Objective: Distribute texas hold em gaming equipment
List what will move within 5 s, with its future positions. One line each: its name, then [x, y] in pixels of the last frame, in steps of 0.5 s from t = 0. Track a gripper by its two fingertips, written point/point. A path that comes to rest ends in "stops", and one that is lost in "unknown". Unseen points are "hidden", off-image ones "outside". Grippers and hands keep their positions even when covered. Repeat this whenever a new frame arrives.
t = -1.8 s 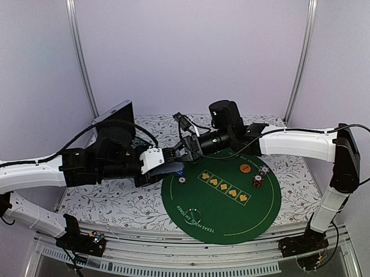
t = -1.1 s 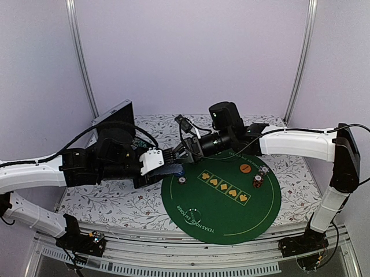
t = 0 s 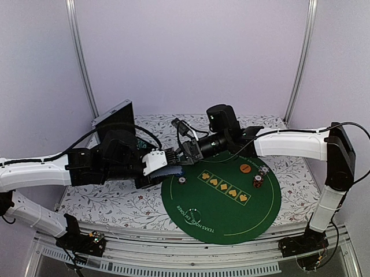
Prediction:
blue-backed playing card: [168, 170] [168, 170] [170, 167] [171, 167] [173, 167] stops
robot's right gripper: [166, 164]/[167, 164] [166, 164]/[169, 165] [171, 161]/[175, 161] [171, 161]/[176, 162] [172, 155]/[178, 155] [181, 150]/[188, 149] [183, 148]/[188, 147] [183, 158]/[188, 159] [181, 162]/[184, 163] [182, 162]/[182, 162] [185, 159]/[185, 159]

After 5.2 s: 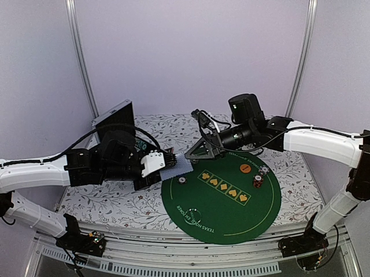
blue-backed playing card: [176, 166] [180, 157] [196, 145] [211, 139] [216, 148] [210, 159] [213, 160] [227, 154] [231, 151] [230, 152] [230, 155]
robot's right gripper: [186, 157]/[187, 157] [192, 147]/[192, 148] [209, 132]/[209, 132] [225, 134]/[225, 134] [226, 143]/[226, 143] [217, 155]/[217, 156] [217, 156]/[218, 157] [239, 149]/[239, 149] [238, 147]/[238, 147] [237, 150]/[237, 151] [240, 155]/[241, 156]

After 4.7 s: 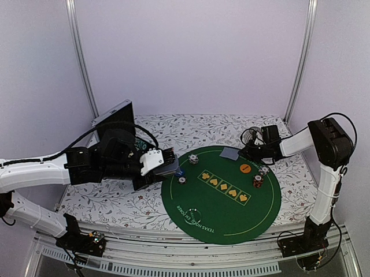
robot's right gripper: [238, 153]/[239, 153] [240, 149]/[244, 152] [207, 133]/[219, 131] [185, 151]/[190, 150] [168, 156]/[175, 157] [168, 158]/[176, 158] [168, 157]/[178, 157] [170, 160]/[183, 158] [174, 157]/[186, 155] [174, 154]/[179, 153] [174, 154]/[176, 154]

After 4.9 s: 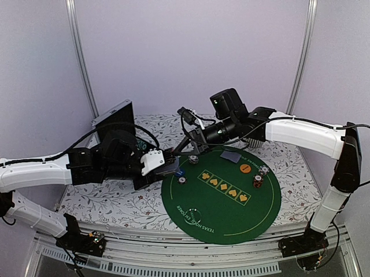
blue-backed playing card: [166, 165] [166, 165] [168, 165] [170, 164] [184, 156] [203, 143] [203, 164] [184, 188] [174, 197] [172, 201] [172, 201]
robot's right gripper: [174, 154]/[176, 154] [175, 156]/[176, 156] [178, 155]/[179, 155] [180, 154]/[180, 154] [186, 144]/[186, 144] [208, 128]/[208, 128] [214, 149]/[215, 149] [186, 183]/[187, 183] [177, 186]/[177, 187] [178, 184]/[188, 185] [180, 148]/[193, 145]

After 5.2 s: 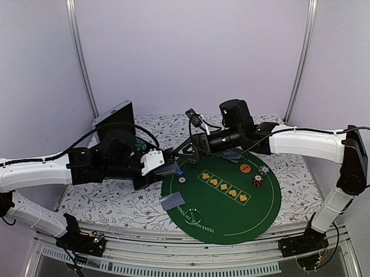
blue-backed playing card: [165, 167] [165, 168] [165, 168] [166, 168] [167, 167] [167, 166] [169, 165] [170, 161] [170, 161] [170, 163] [179, 154]
robot's right gripper: [173, 155]/[182, 152] [166, 161]/[176, 159] [168, 162]/[181, 159] [172, 162]/[186, 159] [173, 158]/[183, 155] [175, 155]/[178, 155] [176, 154]/[176, 154] [179, 147]/[179, 147] [176, 147]/[177, 147] [174, 152]/[176, 152] [177, 151]/[177, 151]

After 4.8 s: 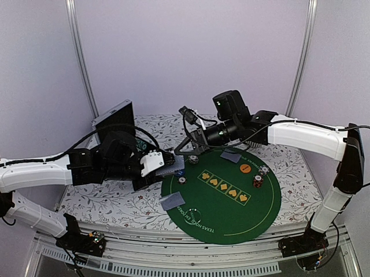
blue-backed playing card: [169, 163] [200, 135] [226, 124] [232, 137] [230, 147] [231, 155] [227, 153] [227, 151] [228, 155] stops
robot's right gripper: [175, 153]/[176, 153] [195, 124]/[196, 124] [239, 118]/[240, 118] [238, 132]/[238, 132] [237, 142]/[237, 142] [236, 151]/[236, 151] [233, 148]/[233, 148] [233, 146]/[233, 147] [235, 153]/[237, 154] [236, 143]/[244, 147] [192, 139]/[202, 136]

